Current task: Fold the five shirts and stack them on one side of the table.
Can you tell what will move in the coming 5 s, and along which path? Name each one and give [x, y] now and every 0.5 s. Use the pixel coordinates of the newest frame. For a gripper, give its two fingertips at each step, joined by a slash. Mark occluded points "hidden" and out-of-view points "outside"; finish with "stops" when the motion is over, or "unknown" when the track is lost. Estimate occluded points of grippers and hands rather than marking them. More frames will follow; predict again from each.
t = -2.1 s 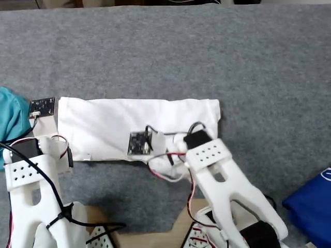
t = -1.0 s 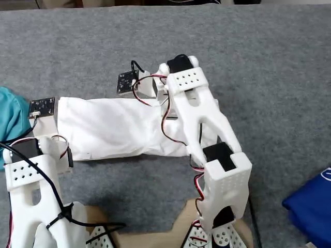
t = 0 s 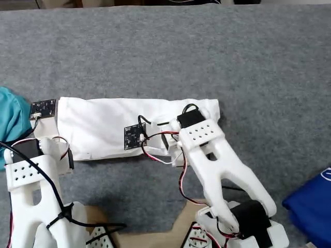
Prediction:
left gripper: [66, 166]/[61, 167] [66, 166]/[61, 167] [66, 166]/[61, 167] [66, 166]/[61, 167] [66, 166]/[61, 167] [66, 166]/[61, 167] [71, 159]/[66, 159] [84, 141]/[79, 141] [75, 122]/[70, 123] [63, 112]/[57, 114] [59, 112]/[48, 114]
right gripper: [178, 163]/[179, 158] [174, 160]/[175, 155] [171, 150]/[172, 146] [166, 136]/[167, 132] [161, 122]/[163, 118] [165, 117]/[167, 113] [175, 117]/[178, 113] [185, 114]/[188, 111] [186, 116]/[190, 113] [186, 113]/[189, 110] [188, 111]/[192, 108]

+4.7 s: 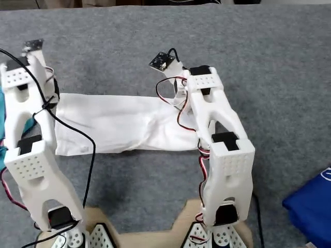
white shirt: [137, 124] [137, 124] [137, 124] [137, 124] [137, 124] [137, 124] [133, 123] [141, 123] [150, 123] [163, 122] [170, 122]
left gripper: [58, 109]/[52, 110] [59, 115]/[46, 117] [71, 127]/[51, 128] [71, 127]/[51, 128] [70, 126]/[51, 127] [74, 125]/[53, 127] [63, 124]/[58, 125] [104, 110]/[100, 109] [143, 100]/[139, 98] [173, 107]/[169, 105] [193, 112]/[189, 109]
right gripper: [186, 112]/[189, 109] [190, 110]/[193, 107] [190, 111]/[193, 107] [190, 111]/[193, 107] [190, 112]/[193, 109] [190, 112]/[193, 109] [190, 112]/[193, 109] [233, 106]/[237, 104] [267, 101]/[272, 101] stops

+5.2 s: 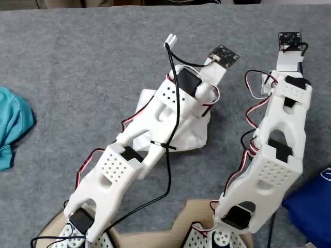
white shirt: [171, 122] [171, 122] [171, 122] [171, 122] [171, 122] [171, 122] [171, 122] [172, 124] [172, 126] stops
left gripper: [199, 113]/[195, 110] [154, 109]/[148, 107] [110, 105]/[102, 105] [67, 108]/[57, 110] [38, 140]/[27, 141] [41, 148]/[28, 147] [41, 148]/[28, 147] [41, 148]/[29, 148] [41, 149]/[29, 148] [48, 149]/[36, 148] [59, 150]/[48, 147]
right gripper: [267, 100]/[273, 100] [231, 98]/[236, 97] [195, 96]/[200, 94] [165, 95]/[170, 92] [158, 99]/[163, 96] [158, 106]/[165, 103] [160, 113]/[168, 110] [172, 127]/[179, 123] [183, 140]/[190, 137] [192, 138]/[198, 135] [200, 126]/[205, 123]

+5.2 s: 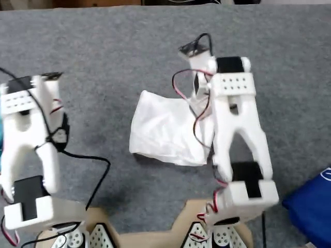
white shirt: [173, 129] [173, 129] [175, 129] [175, 128] [175, 127] [175, 127] [171, 125] [169, 123] [169, 122] [170, 122] [173, 121]
left gripper: [63, 150]/[52, 146] [101, 122]/[95, 121] [137, 115]/[131, 114] [145, 112]/[140, 110] [147, 108]/[143, 106] [149, 104]/[145, 102] [142, 107]/[137, 105] [137, 93]/[132, 92] [137, 108]/[132, 107] [137, 123]/[132, 122] [130, 124]/[126, 123]
right gripper: [203, 121]/[208, 118] [196, 113]/[202, 112] [207, 109]/[213, 109] [209, 107]/[214, 106] [207, 105]/[213, 104] [206, 103]/[212, 101] [208, 109]/[213, 106] [207, 98]/[213, 96] [202, 108]/[207, 105] [197, 117]/[202, 115] [200, 118]/[205, 115]

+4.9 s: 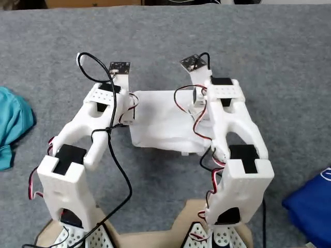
left gripper: [130, 126]/[126, 125] [130, 116]/[125, 115] [139, 138]/[134, 136] [142, 141]/[137, 140] [140, 129]/[135, 128] [120, 118]/[116, 117] [89, 120]/[84, 121] [79, 123]/[73, 124] [80, 124]/[73, 125] [76, 124]/[70, 125] [68, 125]/[62, 127]
right gripper: [201, 118]/[206, 116] [194, 117]/[200, 114] [196, 136]/[201, 134] [198, 140]/[204, 137] [201, 138]/[207, 136] [204, 142]/[210, 141] [198, 142]/[209, 145] [185, 138]/[201, 149] [186, 135]/[204, 150] [190, 132]/[206, 147] [183, 136]/[195, 149]

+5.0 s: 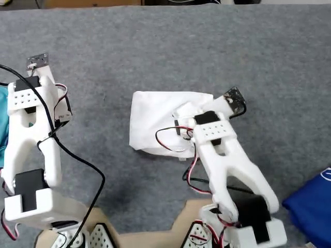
white shirt: [171, 123] [178, 118] [193, 111] [244, 110] [305, 139] [325, 181] [329, 204] [329, 214] [329, 219] stops
left gripper: [68, 125]/[62, 127] [68, 125]/[62, 127] [68, 125]/[62, 126] [66, 124]/[60, 126] [58, 125]/[52, 128] [58, 123]/[51, 126] [57, 120]/[51, 122] [57, 120]/[51, 122] outside outside outside
right gripper: [183, 136]/[195, 149] [198, 131]/[205, 137] [219, 119]/[223, 122] [267, 105]/[270, 109] [323, 114]/[326, 118] outside outside outside outside outside [193, 104]/[200, 105]

